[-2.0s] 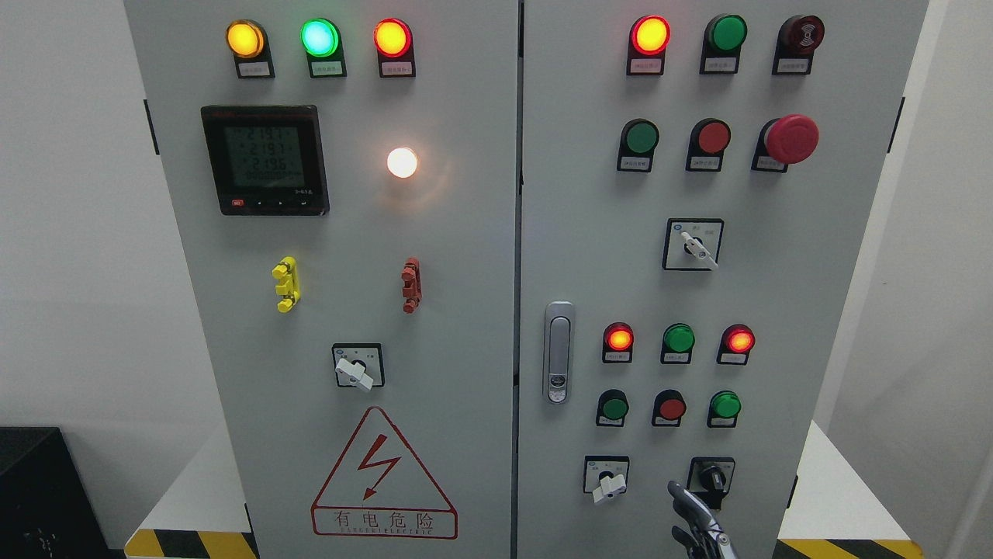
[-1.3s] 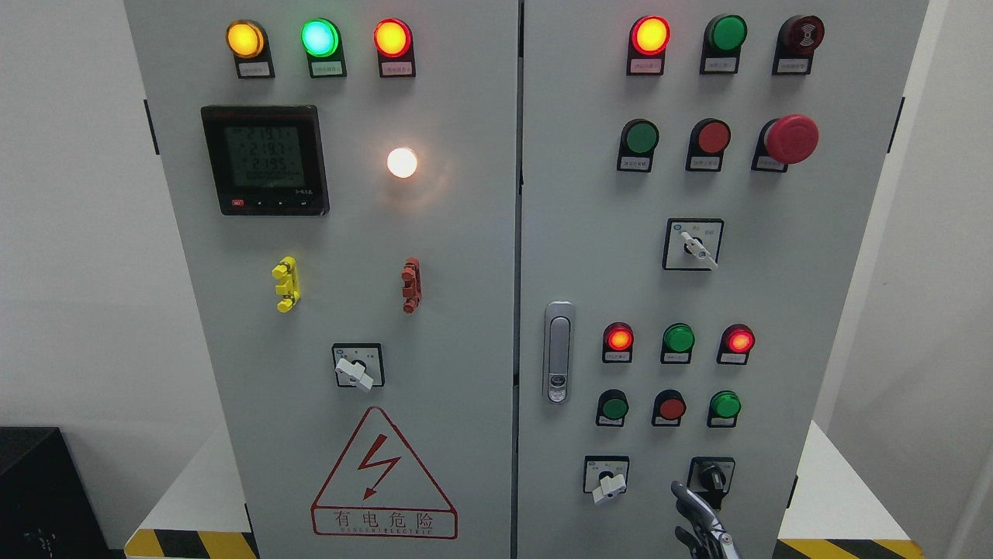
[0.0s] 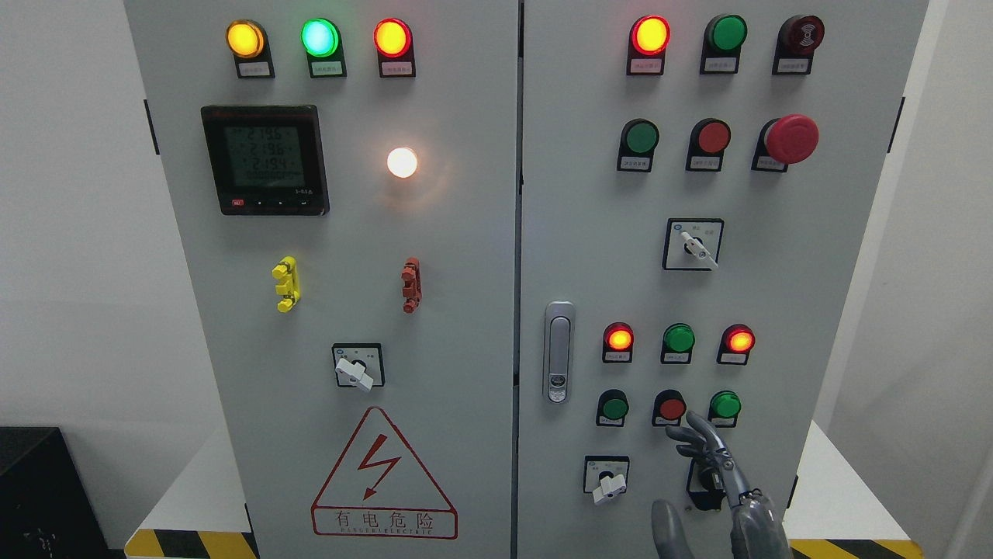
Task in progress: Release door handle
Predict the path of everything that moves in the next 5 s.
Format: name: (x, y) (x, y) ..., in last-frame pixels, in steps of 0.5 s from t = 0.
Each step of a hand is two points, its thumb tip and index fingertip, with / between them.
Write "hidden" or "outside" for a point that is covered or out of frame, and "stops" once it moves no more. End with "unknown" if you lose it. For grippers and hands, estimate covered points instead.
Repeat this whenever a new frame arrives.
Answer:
five-fingered robot hand: (659, 502)/(689, 415) (594, 509)/(630, 419) (559, 494)/(593, 403) (524, 478)/(555, 387) (514, 455)/(546, 370) (514, 455)/(546, 371) (512, 458)/(547, 376) (515, 460)/(550, 379) (518, 458)/(553, 380) stops

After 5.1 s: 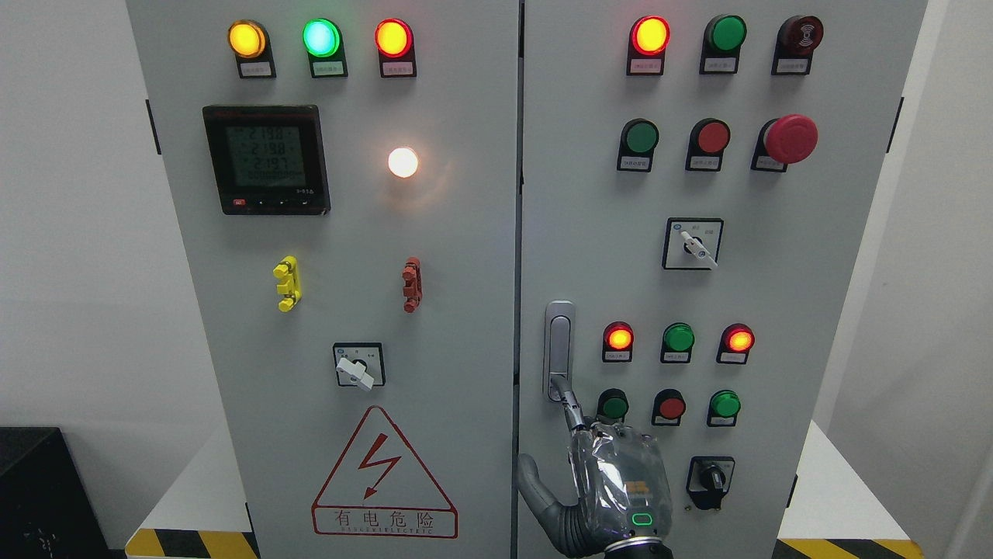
five-fingered robot hand: (524, 455)/(555, 377) (526, 452)/(555, 377) (526, 449)/(555, 377) (525, 453)/(555, 377) (523, 458)/(555, 379) (522, 463)/(554, 380) (521, 467)/(554, 382) (521, 470)/(555, 385) stops

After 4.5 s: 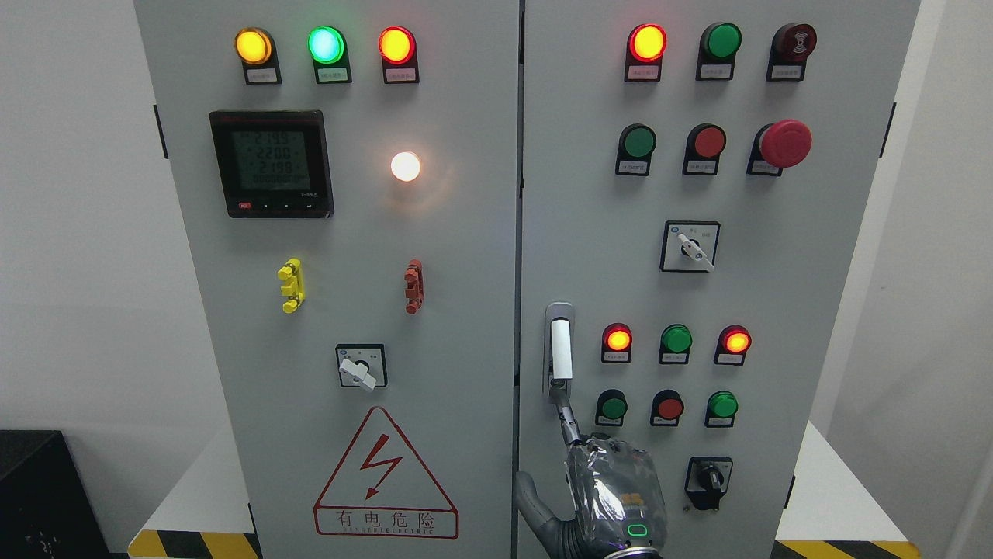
five-fingered robot hand: (521, 474)/(555, 388) (521, 475)/(555, 390) (521, 476)/(555, 391) (521, 475)/(555, 391) (521, 472)/(555, 391) (521, 472)/(555, 391) (523, 469)/(557, 392) (523, 464)/(557, 389) (523, 459)/(556, 386) (524, 455)/(554, 405) (519, 459)/(559, 441)

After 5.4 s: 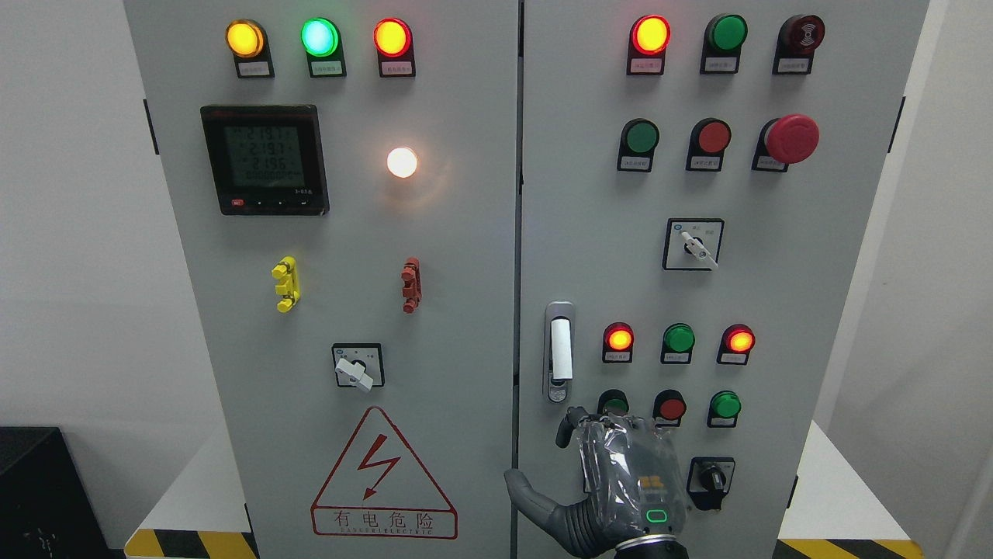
five-fingered robot hand: (511, 472)/(560, 444) (520, 452)/(569, 430) (529, 432)/(578, 416) (533, 416)/(583, 402) (536, 402)/(584, 391) (538, 389)/(586, 380) (538, 380)/(586, 376) (541, 379)/(588, 376) (545, 377)/(588, 376) stops

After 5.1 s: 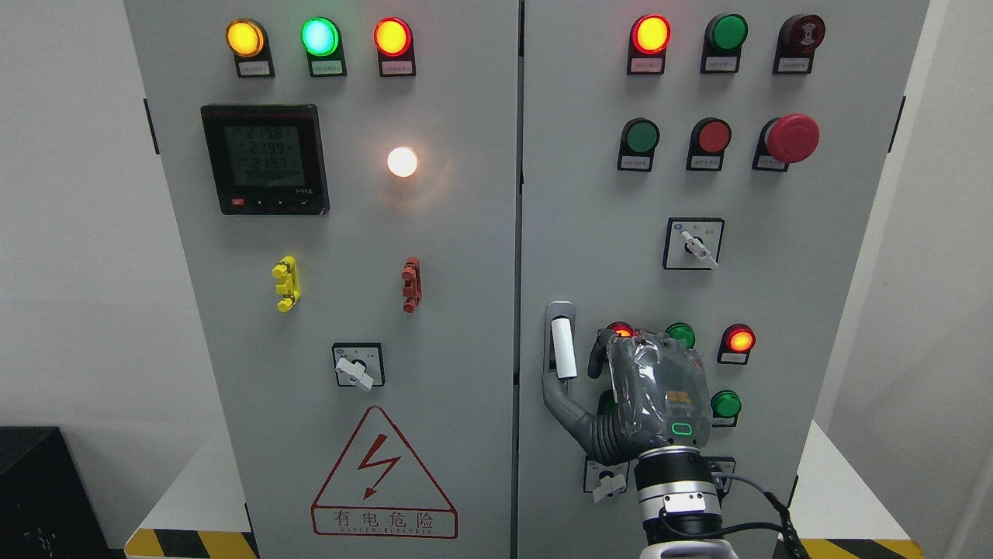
silver door handle lever: (563, 348) (566, 348) (570, 347) (572, 346) (573, 345) (575, 344) (576, 342) (577, 340) stops
five-fingered robot hand: (549, 374)/(593, 374) (554, 371)/(597, 374) (561, 370)/(602, 374) (566, 370)/(605, 374) (572, 368)/(609, 372) (576, 365)/(613, 370) (580, 363)/(617, 368) (584, 361)/(620, 365) (587, 358)/(622, 362) (590, 356)/(624, 359) (591, 352)/(625, 355)

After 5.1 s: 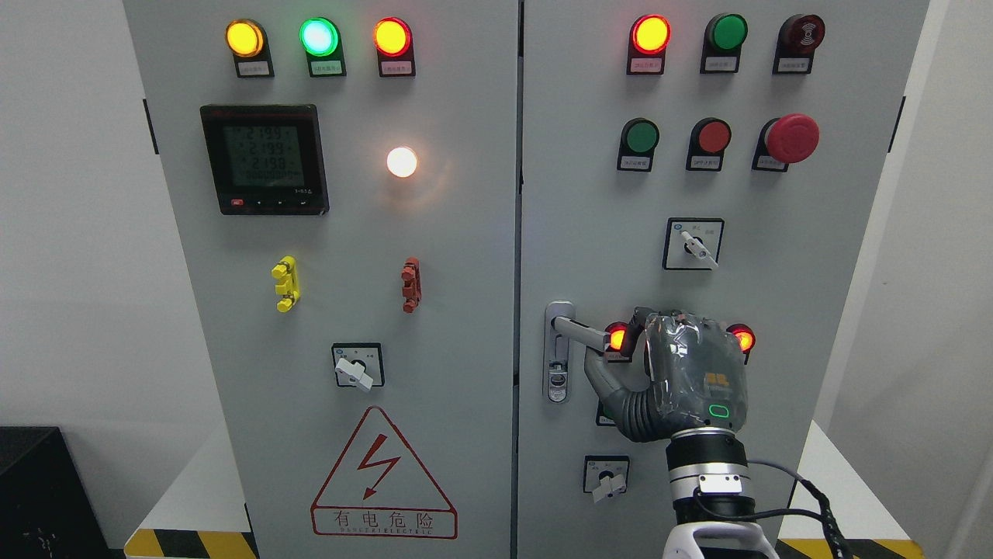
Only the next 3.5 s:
five-fingered robot hand: (591, 351)/(625, 354) (593, 349)/(627, 353) (590, 364)/(623, 369) (588, 378)/(620, 385) (586, 401)/(620, 400) (592, 433)/(628, 407) (622, 442)/(651, 387) (658, 433)/(712, 343)

